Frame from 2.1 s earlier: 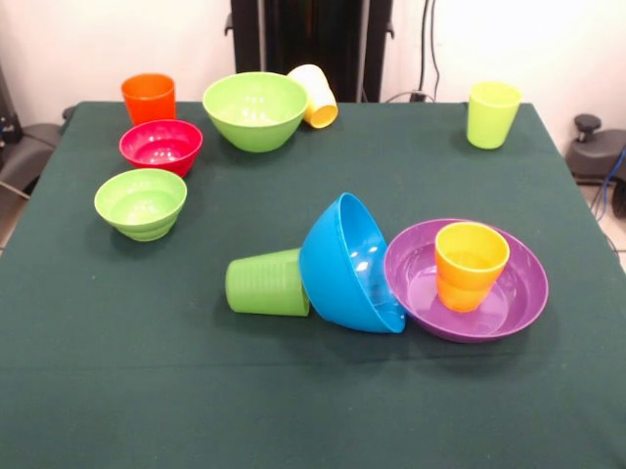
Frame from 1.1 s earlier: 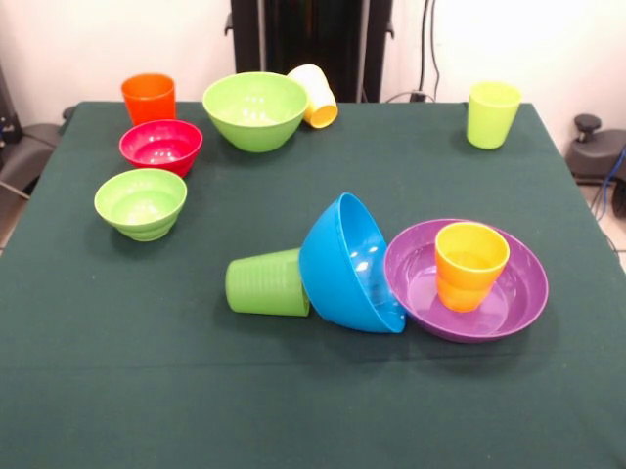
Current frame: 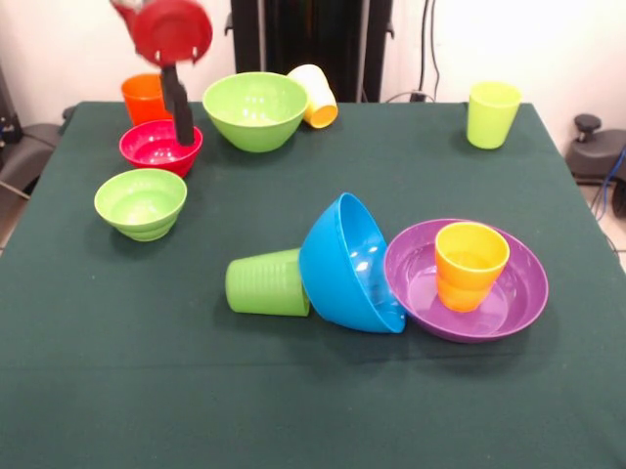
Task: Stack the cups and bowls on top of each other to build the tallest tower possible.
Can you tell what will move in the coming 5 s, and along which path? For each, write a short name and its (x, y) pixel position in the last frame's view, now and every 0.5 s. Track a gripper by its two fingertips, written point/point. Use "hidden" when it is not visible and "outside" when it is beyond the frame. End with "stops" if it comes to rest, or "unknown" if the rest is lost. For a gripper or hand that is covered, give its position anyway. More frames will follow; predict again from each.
gripper: (179, 116)/(188, 139) (195, 173)/(203, 197) (242, 133)/(249, 156) (339, 66)/(347, 87) (473, 33)/(491, 51) (559, 30)/(579, 43) (544, 33)/(566, 40) outside outside outside outside

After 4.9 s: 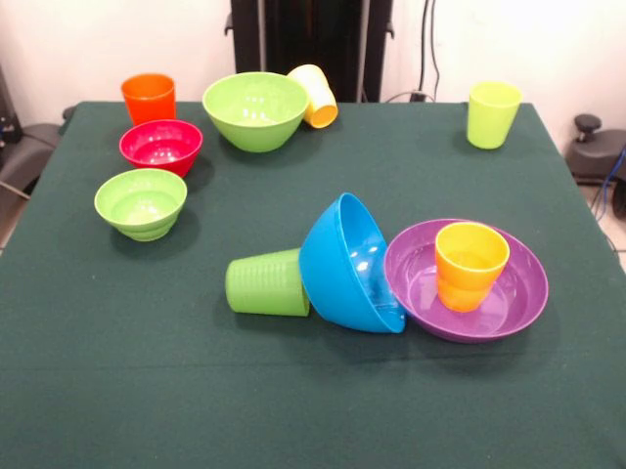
gripper: outside (588, 153)/(594, 158) (504, 240)/(498, 260) (470, 283)/(469, 309) (538, 227)/(550, 245) (592, 139)/(618, 139) (597, 143)/(624, 145) (457, 193)/(496, 213) (362, 178)/(421, 196) (435, 114)/(491, 134) (477, 82)/(531, 107)

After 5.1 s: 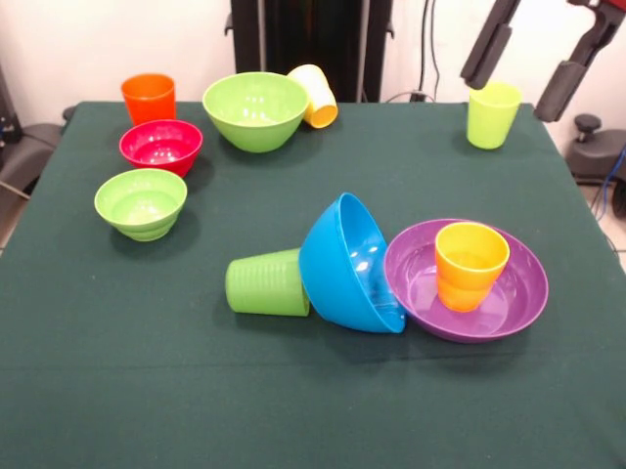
blue bowl: (352, 266) (352, 266) (352, 266) (352, 266) (352, 266) (352, 266) (352, 266) (352, 266) (352, 266) (351, 261) (337, 240)
gripper: (469, 85)/(523, 110) (410, 113)/(464, 137) (366, 180)/(414, 199) (334, 226)/(376, 241) (298, 239)/(338, 253) (285, 237)/(323, 252) (275, 238)/(312, 253) (288, 236)/(326, 250) (290, 236)/(328, 250) (290, 244)/(326, 256) (291, 239)/(325, 250)

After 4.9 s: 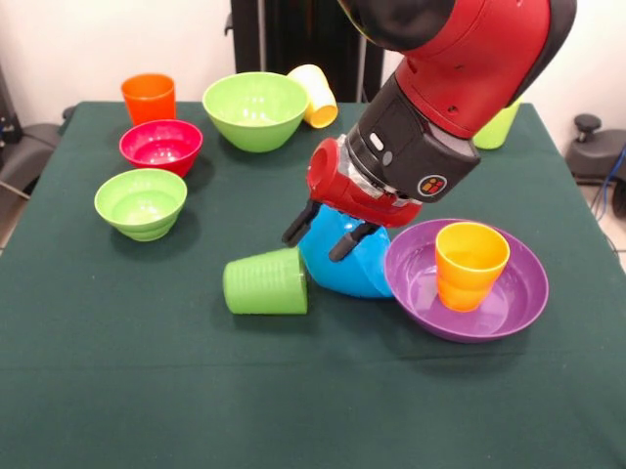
blue bowl: (345, 243) (305, 226) (281, 216) stops
green ribbed cup: (267, 283) (236, 274) (210, 269) stops
gripper: (290, 241)/(323, 252) (299, 237)/(333, 248) (295, 235)/(329, 246) (293, 232)/(326, 243) (302, 219)/(337, 231) (322, 209)/(359, 221) (331, 203)/(368, 215) (334, 206)/(369, 221) (336, 221)/(370, 237) (319, 232)/(351, 249) (297, 238)/(329, 256)

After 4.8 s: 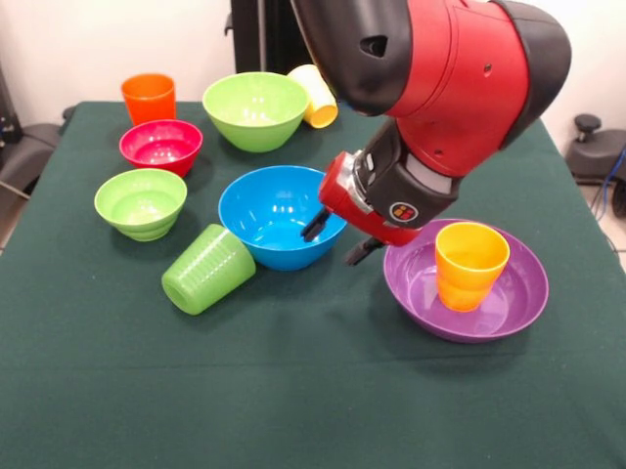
blue bowl: (285, 217) (285, 217) (285, 217) (282, 214) (282, 213) (282, 213) (279, 212) (276, 210) (261, 203) (249, 194) (244, 171)
green ribbed cup: (208, 269) (208, 269) (208, 269) (208, 269) (208, 269) (208, 269) (208, 269) (208, 269) (163, 315) (136, 342) (136, 342)
gripper: (306, 237)/(337, 255) (288, 237)/(319, 256) (288, 224)/(317, 244) (288, 223)/(317, 242) (286, 231)/(314, 250) (281, 235)/(308, 254) (276, 233)/(303, 252) (274, 230)/(299, 248) (290, 239)/(290, 239) (289, 236)/(289, 236) (287, 209)/(287, 209)

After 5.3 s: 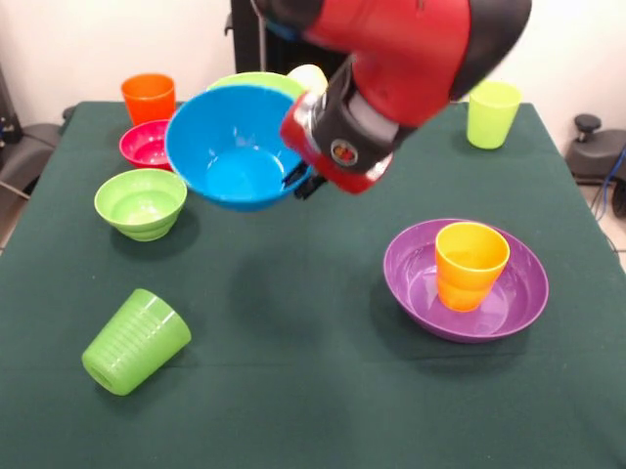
blue bowl: (241, 147) (275, 116) (334, 84) (397, 55) (376, 49) (361, 60) (368, 74) (392, 86) (435, 86) (458, 90) (451, 99)
gripper: (291, 181)/(291, 181) (338, 144)/(338, 144) (410, 96)/(410, 96) (460, 77)/(460, 77) (435, 74)/(435, 74) (418, 91)/(418, 91) (422, 105)/(422, 105) (450, 115)/(450, 115) (499, 112)/(499, 112) (512, 117)/(512, 117) (494, 139)/(494, 139)

